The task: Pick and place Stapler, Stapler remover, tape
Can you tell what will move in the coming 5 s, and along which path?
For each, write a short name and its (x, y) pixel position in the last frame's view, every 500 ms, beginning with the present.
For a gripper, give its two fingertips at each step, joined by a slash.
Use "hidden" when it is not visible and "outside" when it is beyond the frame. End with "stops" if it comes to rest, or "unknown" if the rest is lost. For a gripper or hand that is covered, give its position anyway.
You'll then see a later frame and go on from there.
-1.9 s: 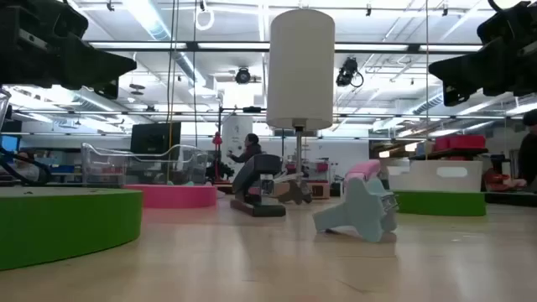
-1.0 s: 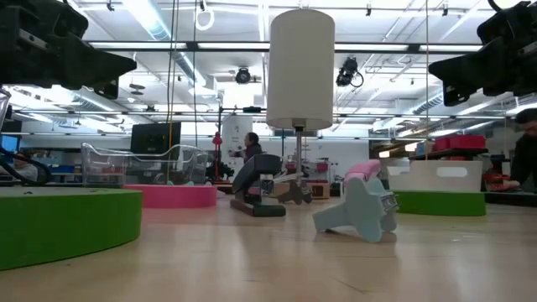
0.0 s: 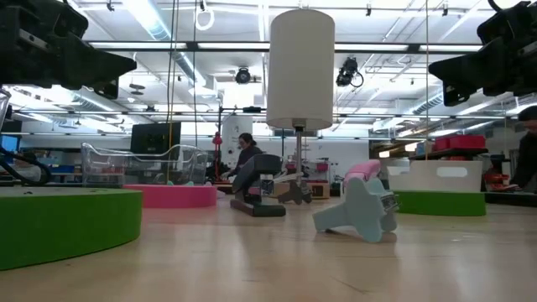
robot's right gripper: (431, 69)/(429, 71) (431, 69)/(429, 71) (431, 69)/(429, 71) (431, 69)/(429, 70) (438, 15)/(436, 17) outside outside outside outside outside outside

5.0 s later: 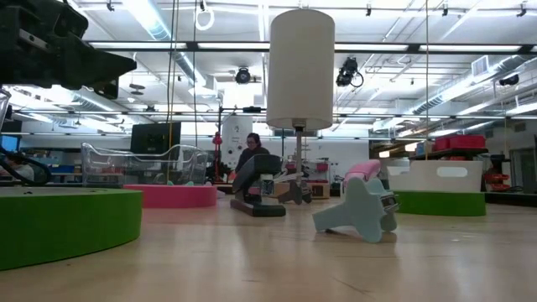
robot's right gripper: outside outside outside (384, 19)/(383, 21) (382, 48)/(381, 49) (405, 78)/(402, 80) (418, 109)/(408, 112) (429, 130)/(408, 136) (426, 150)/(407, 157) (409, 172)/(402, 178) (395, 196)/(400, 195)

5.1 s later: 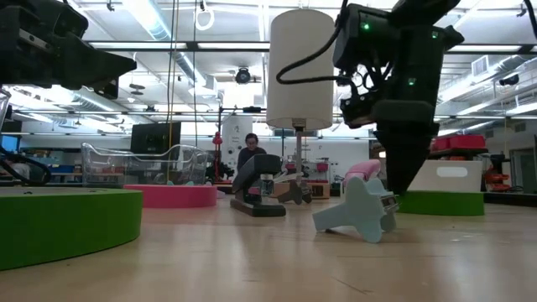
green tape roll: (432, 203) (428, 203) (427, 202) (424, 202) (423, 183) (411, 136) (394, 102) (401, 108) (423, 107) (420, 123) (417, 140)
robot's right gripper: (390, 196)/(396, 196) (390, 205)/(402, 205) (393, 207)/(401, 207) (397, 207)/(400, 207) (404, 194)/(407, 195) (389, 121)/(392, 125) (373, 92)/(376, 96) (378, 102)/(383, 103) (398, 105)/(403, 105) (401, 124)/(406, 123) (394, 146)/(399, 146)

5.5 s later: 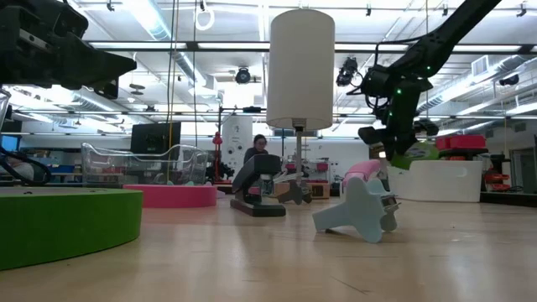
green tape roll: (415, 156) (404, 163) (404, 168) stops
robot's right gripper: (389, 158)/(394, 158) (385, 159)/(397, 157) (393, 163)/(410, 160) (388, 148)/(406, 148) (376, 117)/(391, 122) (371, 102)/(382, 110) (370, 78)/(370, 94) (384, 37)/(363, 53) (370, 60)/(355, 64) (375, 70)/(355, 70) (334, 98)/(319, 83)

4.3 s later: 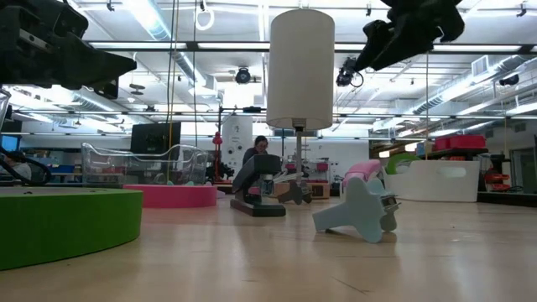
pink stapler: (363, 182) (363, 182) (363, 182) (363, 182) (363, 182) (363, 182) (364, 182) (364, 182) (362, 182) (356, 173) (329, 117)
robot's right gripper: (371, 70)/(355, 70) (357, 91)/(337, 82) (329, 104)/(312, 88) (337, 73)/(319, 69) (357, 85)/(332, 82) (361, 133)/(335, 130) (369, 157)/(341, 156) (381, 183)/(352, 179) (374, 183)/(356, 181) (379, 179)/(365, 178) (337, 116)/(327, 115)

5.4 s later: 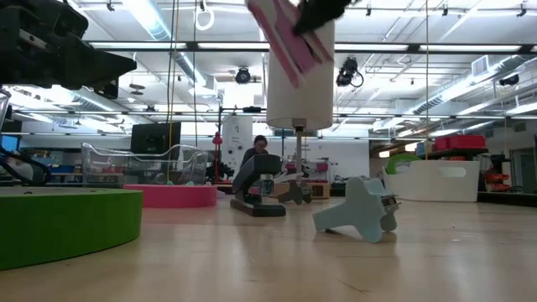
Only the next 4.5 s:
pink stapler: (290, 34) (275, 5) (266, 1) (264, 0) stops
robot's left gripper: (133, 66)/(133, 66) (137, 70)/(137, 70) (135, 19)/(134, 18) outside outside outside outside outside outside outside
robot's right gripper: (293, 34)/(289, 37) outside outside outside outside outside outside outside outside outside

